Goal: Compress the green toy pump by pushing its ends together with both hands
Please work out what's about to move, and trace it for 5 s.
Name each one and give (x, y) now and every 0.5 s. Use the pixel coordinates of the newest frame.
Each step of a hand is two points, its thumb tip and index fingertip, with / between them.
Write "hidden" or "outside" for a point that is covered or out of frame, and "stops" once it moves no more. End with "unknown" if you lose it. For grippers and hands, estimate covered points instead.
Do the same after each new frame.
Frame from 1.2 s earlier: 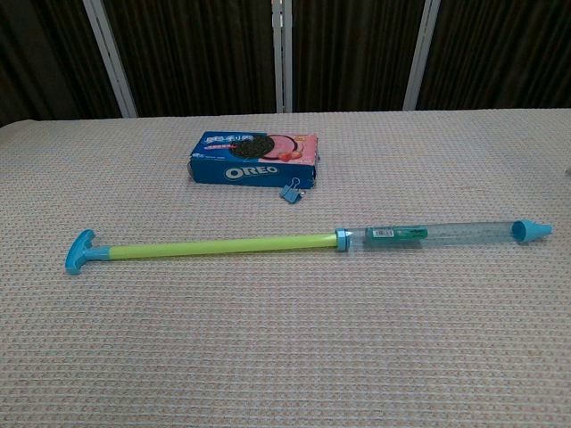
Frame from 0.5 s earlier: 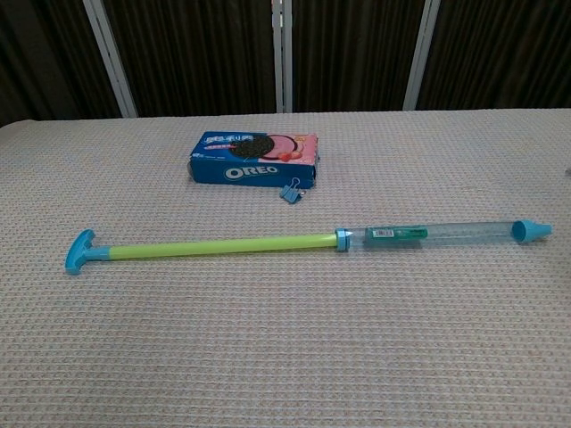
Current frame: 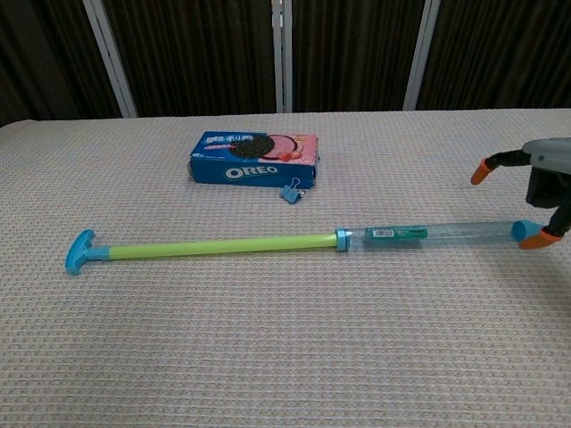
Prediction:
green and blue toy pump: (309, 242) (309, 242) (308, 242) (306, 241) (307, 240) (310, 241) (311, 241) (313, 241) (315, 240) (320, 231) (322, 231)
left robot hand: outside outside outside outside outside (77, 253)/(94, 225) (89, 258)/(99, 237) (97, 261)/(105, 244) (101, 260)/(107, 244) (120, 250)/(126, 233) (152, 246)/(158, 229)
right robot hand: (520, 245)/(474, 183) (492, 247)/(465, 208) (477, 246)/(463, 222) (471, 243)/(463, 226) (471, 240)/(463, 224) (473, 240)/(466, 223) (474, 240)/(467, 223) (477, 237)/(469, 220) (475, 236)/(467, 218) (459, 233)/(451, 215) (429, 239)/(421, 220)

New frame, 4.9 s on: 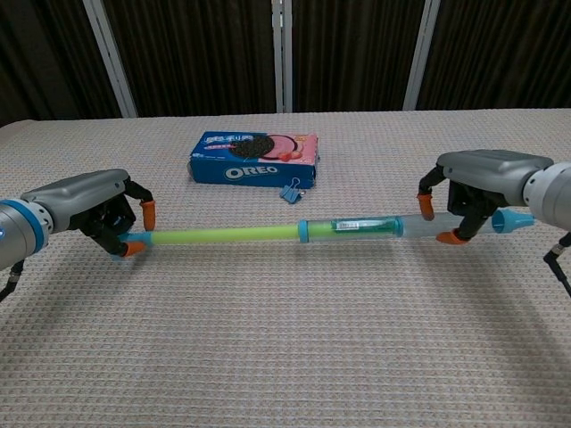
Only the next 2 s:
green and blue toy pump: (322, 230) (320, 234) (317, 235) (308, 234) (306, 234)
left robot hand: (145, 246)/(150, 229) (184, 246)/(189, 229) (188, 252)/(201, 209) (133, 236)/(155, 146) (64, 200)/(83, 96)
right robot hand: (437, 237)/(429, 219) (395, 244)/(387, 224) (395, 249)/(374, 204) (446, 226)/(404, 136) (509, 187)/(466, 86)

